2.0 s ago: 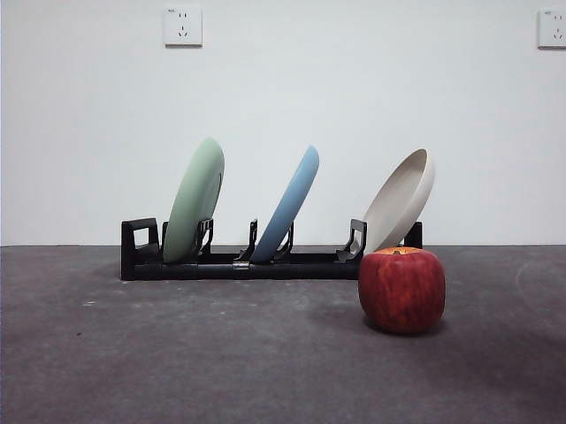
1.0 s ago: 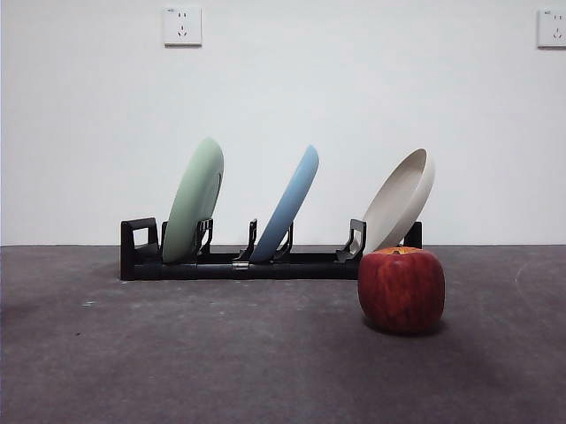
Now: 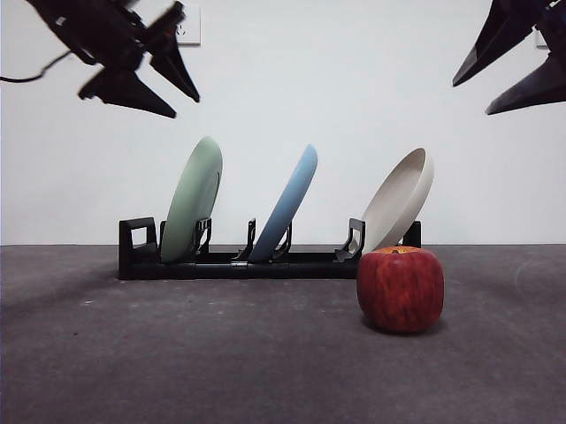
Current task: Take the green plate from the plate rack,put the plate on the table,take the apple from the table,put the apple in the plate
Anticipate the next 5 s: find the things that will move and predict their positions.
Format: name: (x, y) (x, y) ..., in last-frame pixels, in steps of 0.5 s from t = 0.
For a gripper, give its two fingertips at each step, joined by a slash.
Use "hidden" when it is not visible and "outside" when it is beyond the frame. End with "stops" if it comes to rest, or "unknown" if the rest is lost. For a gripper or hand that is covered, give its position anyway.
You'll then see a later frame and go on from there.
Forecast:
green plate: (193, 201) (193, 200) (192, 188) (184, 109) (216, 162) (221, 264) (227, 319) (228, 324) stops
red apple: (402, 290) (402, 290) (402, 290) (402, 290) (402, 290) (402, 290) (402, 290) (402, 290) (402, 290) (407, 287) (301, 173)
left gripper: (198, 101)/(175, 116) (216, 157)/(191, 165) (218, 146)/(206, 143) (222, 52)/(208, 46) (273, 134)/(257, 124) (277, 267)/(266, 253) (273, 196)/(232, 184) outside outside outside outside
right gripper: (454, 86)/(486, 113) (455, 88)/(488, 116) (456, 90)/(489, 116) (457, 90)/(490, 116) (457, 90)/(488, 116) (456, 90)/(488, 116) (408, 98)/(475, 138) (352, 242)/(431, 239) (360, 288)/(435, 274) (367, 288)/(441, 273) (264, 165)/(336, 164)

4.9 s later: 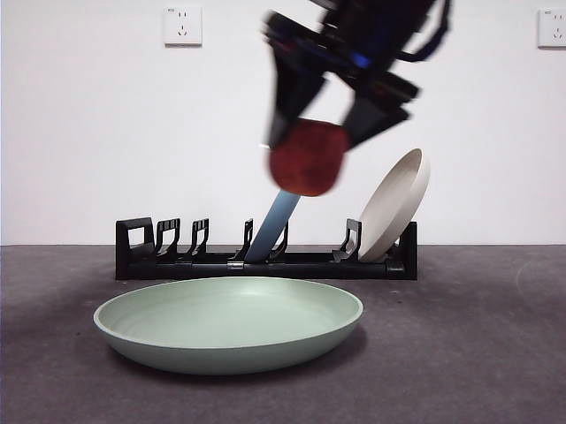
red apple: (308, 156) (251, 287) (251, 287) (246, 287) stops
right gripper: (272, 148)/(343, 148) (209, 286)/(288, 270) (204, 283)/(290, 271) (208, 201)/(295, 207) (264, 42)/(345, 68) outside outside (522, 32)/(524, 37) (546, 28)/(548, 34) stops

